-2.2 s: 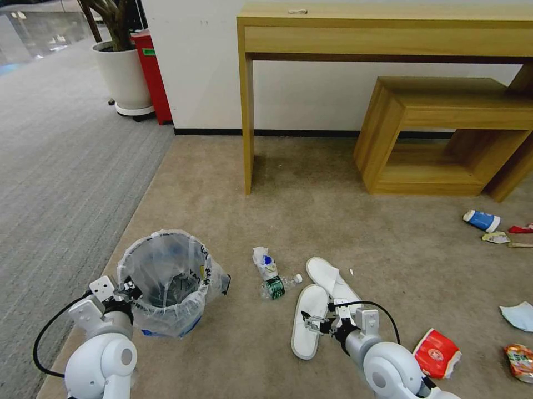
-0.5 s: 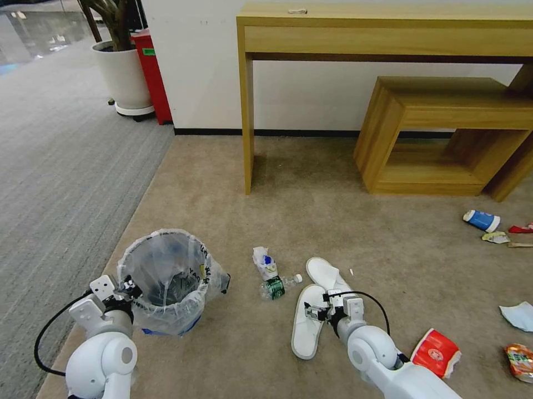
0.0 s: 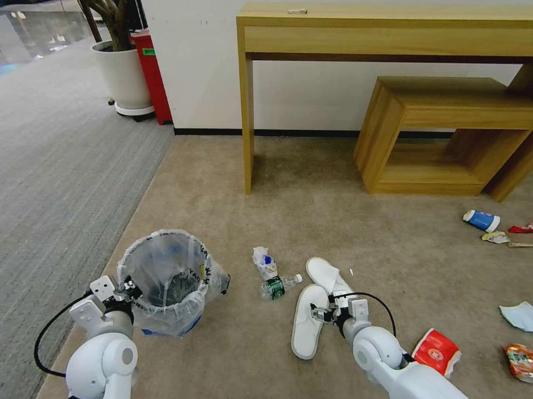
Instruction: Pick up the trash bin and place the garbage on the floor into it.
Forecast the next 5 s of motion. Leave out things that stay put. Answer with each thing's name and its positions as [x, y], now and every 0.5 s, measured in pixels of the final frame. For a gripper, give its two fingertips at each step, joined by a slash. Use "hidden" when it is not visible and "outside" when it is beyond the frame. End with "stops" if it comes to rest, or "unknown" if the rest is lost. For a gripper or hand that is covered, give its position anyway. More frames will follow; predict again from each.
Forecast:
robot's right gripper: [340, 301]/[311, 304] [342, 300]/[313, 303] [342, 307]/[314, 311] [336, 310]/[308, 315] [334, 309]/[306, 314] [337, 307]/[309, 312] [329, 305]/[302, 310] stops

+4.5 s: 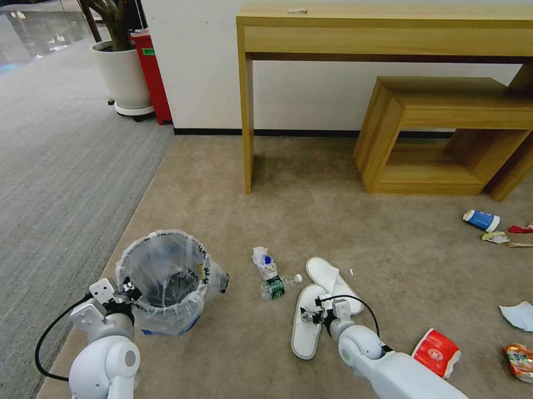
trash bin with plastic liner: [167, 283] [167, 282] [167, 282] [168, 281] [169, 279] [170, 279] [170, 281] [170, 284] [172, 286] [177, 288] [191, 295]
white slipper: [309, 322] [309, 322] [309, 322] [311, 320] [315, 317] [320, 316] [327, 309] [328, 290] [314, 266] [297, 241] [277, 230]
robot's left gripper: [128, 280]/[129, 280] [128, 280]/[129, 279] [128, 279]/[129, 279] [129, 279]/[129, 279] [131, 278]/[132, 277] [131, 277]/[132, 277] [131, 280]/[131, 279] [131, 282]/[132, 281] [133, 282]/[133, 281] [140, 284]/[141, 284] [154, 287]/[155, 287]
robot's right gripper: [328, 303]/[301, 308] [328, 304]/[301, 309] [328, 304]/[302, 310] [329, 303]/[304, 309] [324, 303]/[312, 306] [319, 304]/[319, 304] [325, 297]/[324, 298] [331, 279]/[331, 279] [315, 252]/[314, 252] [298, 232]/[298, 232] [277, 221]/[277, 221]

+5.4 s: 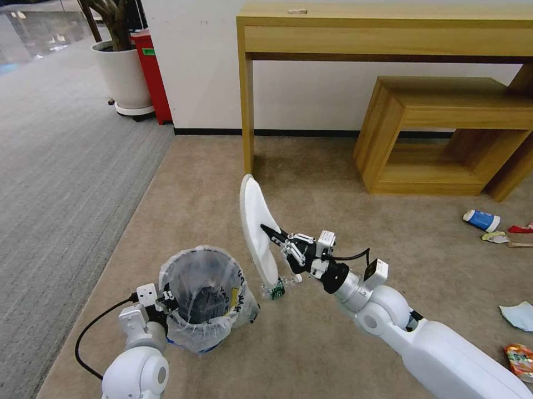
trash bin with plastic liner: [205, 298] [209, 289] [216, 285] [224, 287] [227, 285] [229, 284] [228, 283] [227, 282] [227, 282] [222, 283] [216, 282]
white slipper: [260, 230] [251, 237] [239, 228] [217, 217] [208, 229] [198, 242] [200, 247] [217, 281] [215, 290] [209, 291] [204, 289]
robot's left gripper: [168, 285]/[169, 285] [170, 274]/[171, 273] [178, 270]/[179, 270] [187, 272]/[188, 272] [191, 271]/[192, 271] [190, 268]/[191, 268] [189, 267]/[189, 267] [187, 267]/[188, 266] [186, 267]/[187, 266] [181, 268]/[182, 267] [176, 267]/[176, 267]
robot's right gripper: [262, 228]/[262, 228] [255, 234]/[255, 234] [246, 227]/[246, 227] [219, 213]/[219, 213] [208, 227]/[208, 227] [204, 239]/[204, 239] [205, 244]/[205, 244] [218, 240]/[210, 256] [227, 233]/[210, 266] [261, 189]/[240, 214] [322, 172]/[295, 188]

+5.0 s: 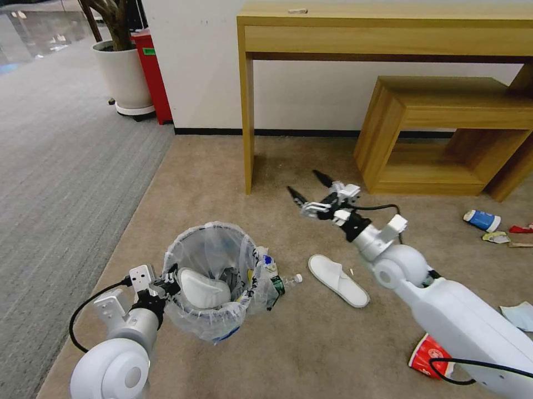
trash bin with plastic liner: [216, 282] [213, 282] [210, 282] [207, 282] [205, 283] [203, 283] stops
white slipper: [204, 289] [201, 290] [198, 290] [196, 291] [194, 291] stops
robot's left gripper: [176, 267]/[176, 267] [173, 268]/[174, 268] [170, 269]/[171, 269] [167, 270]/[168, 270] [164, 272]/[165, 271] [164, 270]/[165, 270] [166, 269]/[167, 269] [165, 267]/[166, 267] stops
robot's right gripper: [322, 172]/[295, 188] [349, 192]/[324, 208] [353, 218]/[330, 233] [357, 246]/[336, 259] [369, 262]/[348, 275] [369, 270]/[349, 282] [362, 270]/[343, 280] [348, 270]/[331, 280] [336, 272]/[319, 281] [343, 265]/[326, 276] [324, 268]/[307, 279]

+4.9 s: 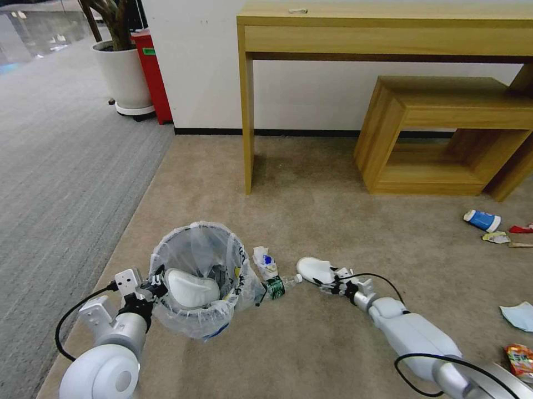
trash bin with plastic liner: [202, 280] [200, 280] [199, 280] [197, 279] [197, 279] [198, 281] [200, 286] [203, 289] [206, 293] [211, 293] [219, 293]
white slipper: [192, 289] [190, 289] [189, 289] [188, 289] [188, 289] [188, 291] [190, 295] [192, 298] [195, 300] [200, 302] [207, 301]
white slipper: [331, 277] [327, 277] [323, 277] [318, 277] [312, 280] [323, 282] [328, 270] [322, 246] [313, 224] [279, 208] [247, 215]
plastic bottle with green label: [280, 287] [277, 290] [274, 292] [272, 295] stops
robot's left gripper: [163, 268]/[163, 268] [161, 268]/[162, 268] [161, 270]/[162, 270] [158, 269]/[159, 269] [158, 269]/[159, 268] [158, 271]/[159, 271] [161, 277]/[162, 276] [164, 279]/[165, 278] [169, 281]/[170, 280] [175, 283]/[175, 282] [181, 281]/[182, 281]
robot's right gripper: [330, 268]/[313, 279] [324, 266]/[306, 278] [322, 267]/[304, 279] [314, 271]/[306, 276] [308, 275]/[308, 276] [324, 277]/[324, 277] [333, 267]/[333, 267] [327, 244]/[327, 244] [323, 223]/[323, 223] [290, 204]/[290, 205] [264, 215]/[263, 215]

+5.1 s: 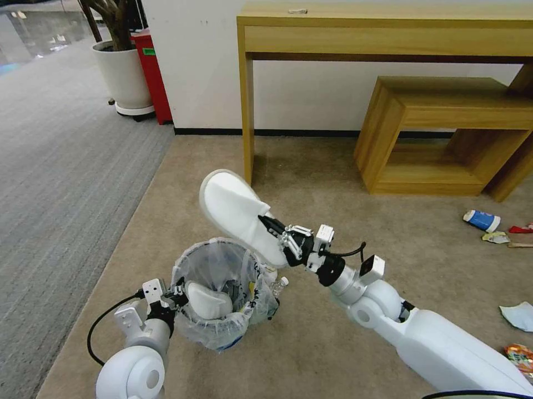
trash bin with plastic liner: [221, 293] [223, 293] [226, 292] [230, 291] [233, 291] [230, 291] [228, 292] [225, 295] [219, 294] [209, 291] [194, 288]
white slipper: [208, 301] [211, 300] [214, 299] [219, 299] [221, 299] [217, 301] [215, 303] [210, 305] [205, 304] [195, 301] [180, 298]
white slipper: [242, 218] [227, 233] [222, 244] [215, 256] [210, 263] [215, 272] [222, 283] [216, 286] [211, 286] [201, 283] [187, 278]
robot's left gripper: [183, 280]/[183, 280] [185, 279]/[186, 278] [187, 278]/[188, 277] [191, 276]/[192, 276] [194, 276]/[195, 276] [191, 275]/[192, 275] [189, 278]/[190, 277] [186, 280]/[187, 280] [181, 278]/[182, 278] [177, 277]/[177, 277] [161, 275]/[162, 275]
robot's right gripper: [260, 218]/[260, 218] [246, 235]/[245, 235] [242, 246]/[242, 246] [232, 253]/[232, 253] [223, 264]/[223, 264] [231, 269]/[230, 271] [248, 248]/[237, 269] [298, 189]/[273, 210] [354, 185]/[328, 194] [382, 194]/[352, 201] [400, 199]/[370, 206]

